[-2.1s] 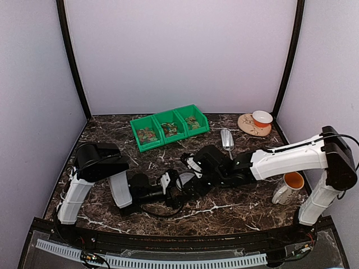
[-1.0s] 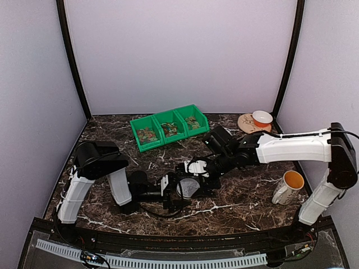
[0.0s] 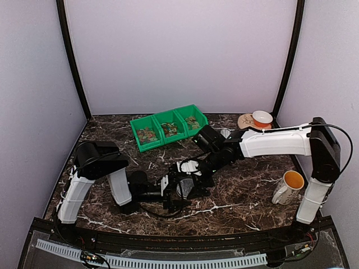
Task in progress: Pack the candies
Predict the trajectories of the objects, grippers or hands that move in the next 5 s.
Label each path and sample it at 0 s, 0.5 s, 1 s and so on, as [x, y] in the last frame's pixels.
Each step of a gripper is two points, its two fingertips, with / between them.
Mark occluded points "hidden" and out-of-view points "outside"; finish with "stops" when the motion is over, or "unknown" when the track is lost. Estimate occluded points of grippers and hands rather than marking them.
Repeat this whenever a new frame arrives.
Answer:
robot's left gripper: [187, 188]/[189, 207] [187, 188]/[189, 207] [187, 188]/[189, 207] [187, 187]/[190, 206] [186, 184]/[191, 202] [185, 183]/[191, 200] [185, 183]/[191, 200] [185, 183]/[191, 201] stops
robot's right gripper: [188, 198]/[183, 177] [189, 200]/[185, 179] [189, 199]/[186, 180] [188, 198]/[188, 179] [184, 194]/[192, 177] [182, 192]/[197, 177] [186, 191]/[200, 175] [196, 192]/[200, 170] [193, 191]/[190, 169] [193, 195]/[187, 174] [192, 196]/[187, 175]

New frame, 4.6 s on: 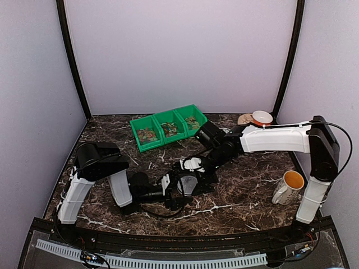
robot's right gripper: [193, 195]/[187, 174] [192, 196]/[187, 175] [191, 195]/[186, 175] [190, 195]/[187, 177] [186, 193]/[190, 175] [182, 190]/[195, 175] [191, 186]/[204, 169] [197, 194]/[199, 172] [191, 196]/[186, 174] [191, 200]/[184, 179] [190, 202]/[185, 182]

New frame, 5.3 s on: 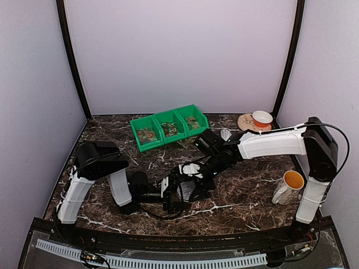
silver jar lid: [188, 189] [188, 185] [188, 181] [187, 181] [187, 187] [187, 190] [187, 190] [187, 190] [187, 190] [187, 187] [187, 183]
clear candy jar: [188, 196] [188, 192] [188, 189] [187, 189] [187, 194] [187, 197] [187, 197] [187, 197] [187, 197] [187, 194] [187, 191]
robot's left gripper: [188, 190]/[189, 208] [186, 185]/[190, 203] [183, 181]/[190, 197] [183, 181]/[190, 197] [186, 188]/[188, 206] [187, 191]/[187, 210] [187, 191]/[187, 210] [187, 191]/[187, 210] [187, 191]/[188, 209] [185, 187]/[188, 205] [183, 183]/[189, 200]
robot's right gripper: [190, 201]/[186, 182] [186, 196]/[189, 178] [178, 185]/[192, 170] [185, 177]/[197, 158] [196, 193]/[196, 170] [192, 197]/[185, 175] [191, 201]/[184, 180] [190, 202]/[184, 182] [189, 202]/[185, 183] [185, 198]/[188, 180] [179, 191]/[191, 174]

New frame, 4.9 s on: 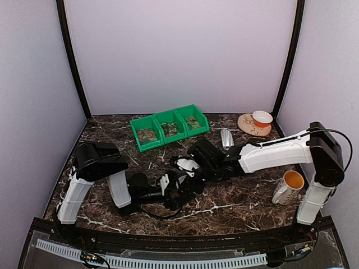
robot's right gripper: [179, 192]/[189, 176] [182, 181]/[196, 164] [189, 165]/[197, 158] [182, 172]/[189, 168] [182, 174]/[186, 171] [186, 174]/[186, 174] [190, 175]/[190, 175] [189, 191]/[194, 176] [191, 198]/[190, 177] [188, 196]/[186, 176] [187, 195]/[186, 177]

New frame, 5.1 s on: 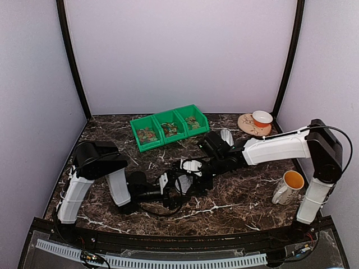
silver jar lid: [186, 183] [187, 181] [187, 181] [188, 183] [189, 187] [189, 187] [189, 187] [188, 187] [191, 183] [200, 171] [191, 158]
clear candy jar: [186, 191] [187, 190] [187, 189] [188, 190] [188, 194] [188, 194] [188, 194] [188, 194] [191, 191] [199, 180] [191, 167]
robot's left gripper: [183, 183]/[188, 201] [184, 181]/[191, 198] [183, 181]/[190, 197] [185, 184]/[190, 202] [187, 188]/[190, 207] [187, 189]/[190, 207] [187, 188]/[190, 206] [186, 187]/[190, 206] [183, 184]/[190, 204] [178, 179]/[189, 197] [174, 177]/[187, 194]
robot's right gripper: [186, 195]/[187, 177] [180, 191]/[189, 175] [178, 189]/[190, 171] [189, 192]/[191, 170] [190, 200]/[188, 179] [190, 200]/[187, 179] [189, 198]/[187, 180] [187, 199]/[187, 181] [188, 193]/[191, 176] [195, 180]/[204, 166] [183, 164]/[195, 153]

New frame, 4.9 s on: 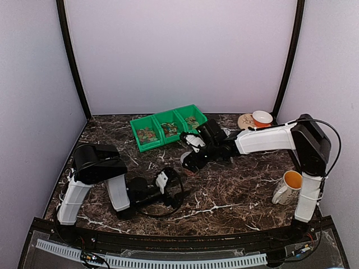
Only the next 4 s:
robot's left gripper: [174, 177]/[187, 194] [169, 176]/[184, 192] [162, 163]/[180, 179] [119, 134]/[139, 135] [94, 133]/[115, 134] [84, 140]/[105, 143] [81, 146]/[103, 150] [86, 146]/[107, 153] [80, 143]/[102, 150]
robot's right gripper: [184, 165]/[196, 154] [181, 156]/[196, 143] [206, 127]/[225, 116] [253, 123]/[272, 120] [274, 123]/[295, 123] [277, 134]/[297, 133] [281, 134]/[301, 132] [279, 136]/[299, 134] [279, 136]/[299, 135]

